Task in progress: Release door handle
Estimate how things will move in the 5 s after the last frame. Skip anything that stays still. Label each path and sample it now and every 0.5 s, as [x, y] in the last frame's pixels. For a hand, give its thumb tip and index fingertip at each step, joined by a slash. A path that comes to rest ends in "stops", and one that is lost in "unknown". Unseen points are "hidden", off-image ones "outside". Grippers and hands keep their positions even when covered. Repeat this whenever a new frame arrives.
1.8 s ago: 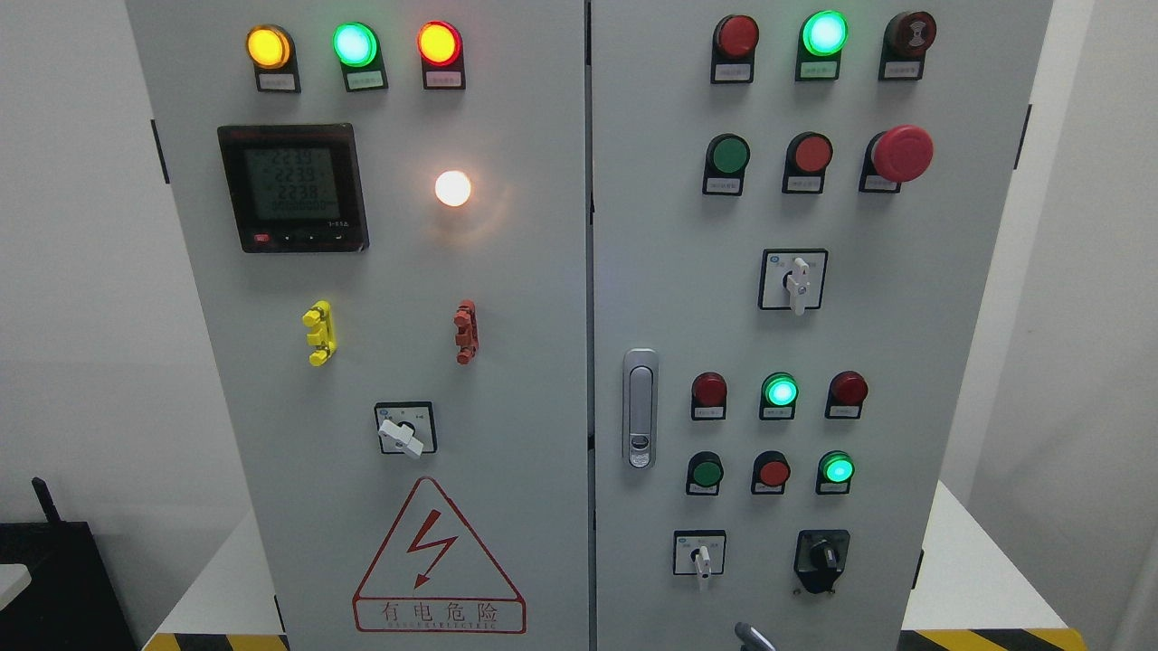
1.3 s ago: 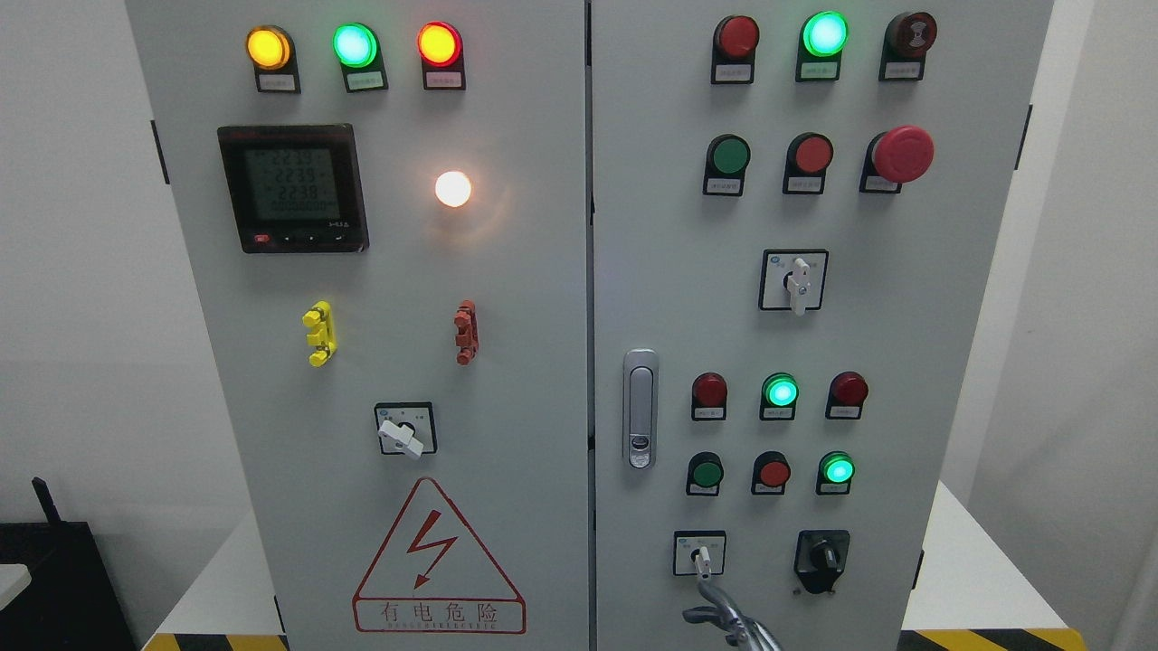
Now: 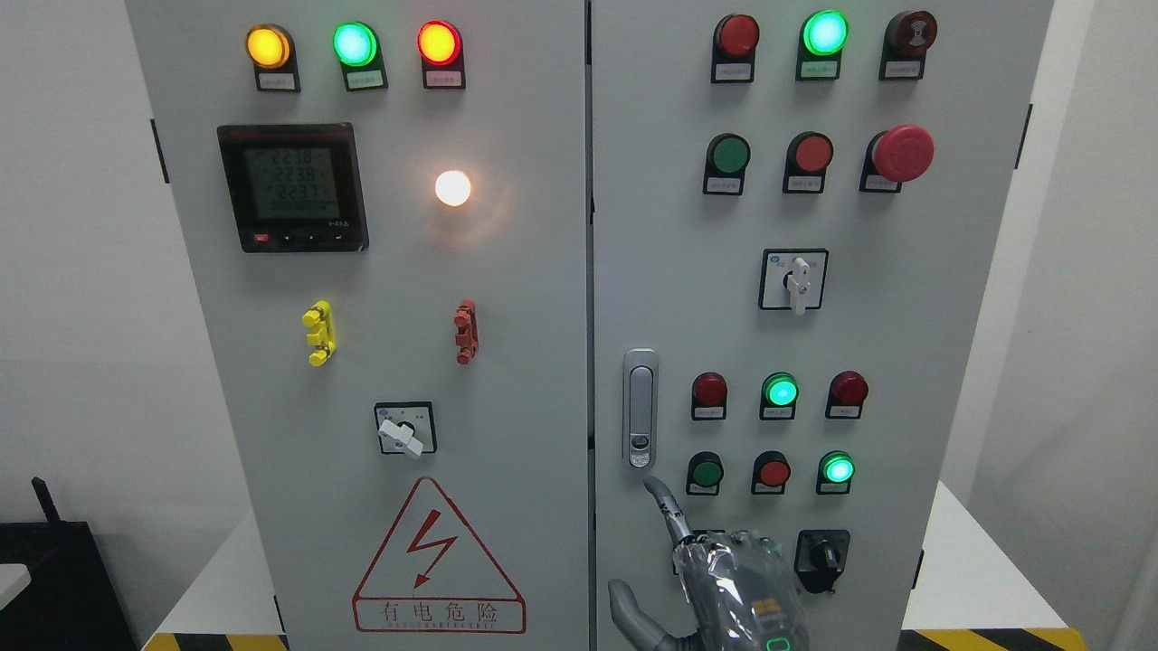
five-fingered robot hand: [615, 584]/[648, 479] [612, 572]/[645, 470] [608, 559]/[642, 461] [606, 551]/[641, 456] [608, 551]/[642, 455] [606, 557]/[640, 454] [607, 553]/[641, 456] [614, 545]/[646, 466] [620, 537]/[650, 477] [623, 518]/[658, 475] [625, 491]/[668, 464]

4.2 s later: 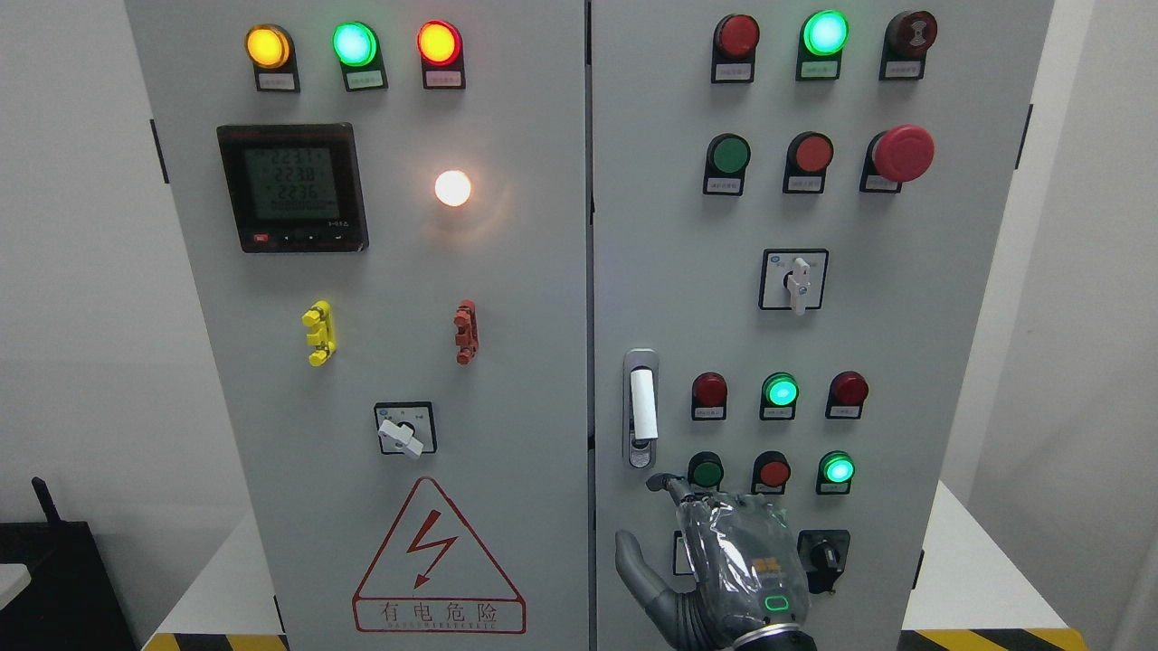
five-fingered robot hand: [622, 533]/[651, 481] [624, 507]/[662, 470] [626, 481]/[673, 460] [624, 461]/[672, 445] [625, 448]/[673, 434] [627, 440]/[673, 428] [631, 432]/[675, 425] [637, 430]/[680, 425] [647, 430]/[691, 423] [656, 430]/[698, 424] [664, 430]/[706, 425]

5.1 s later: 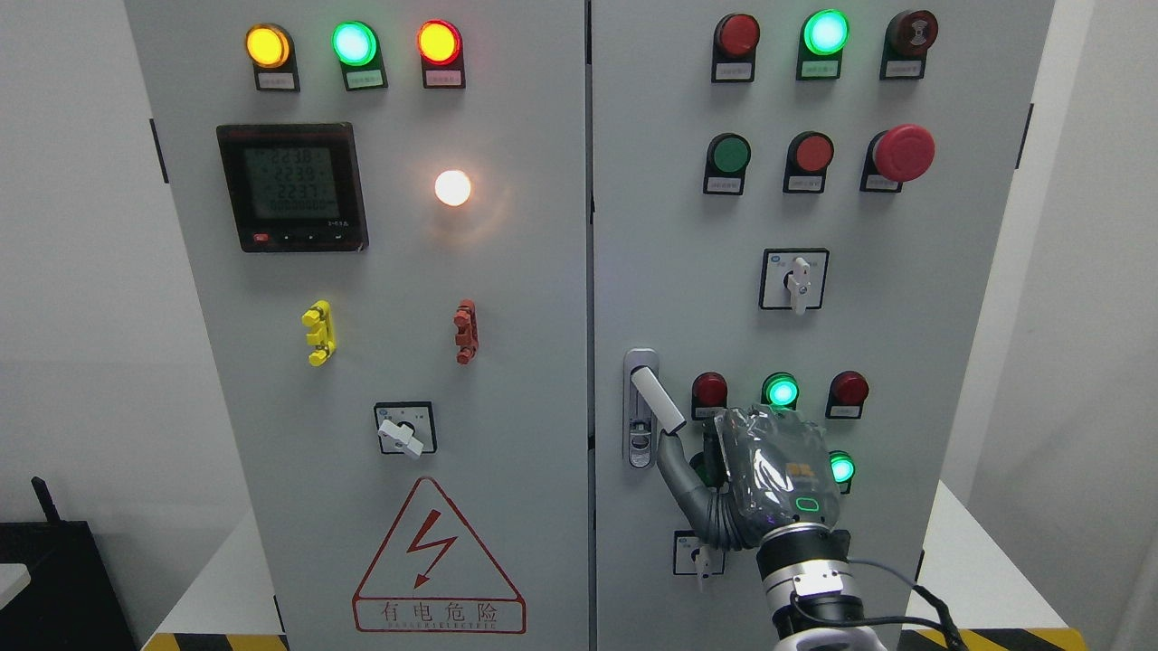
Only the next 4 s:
five-fingered robot hand: [666, 430]/[707, 425] [675, 427]/[713, 421] [680, 420]/[720, 416] [684, 411]/[724, 405] [688, 403]/[727, 398] [685, 415]/[725, 409] [683, 427]/[723, 420] [711, 455]/[745, 444] [765, 485]/[789, 452]

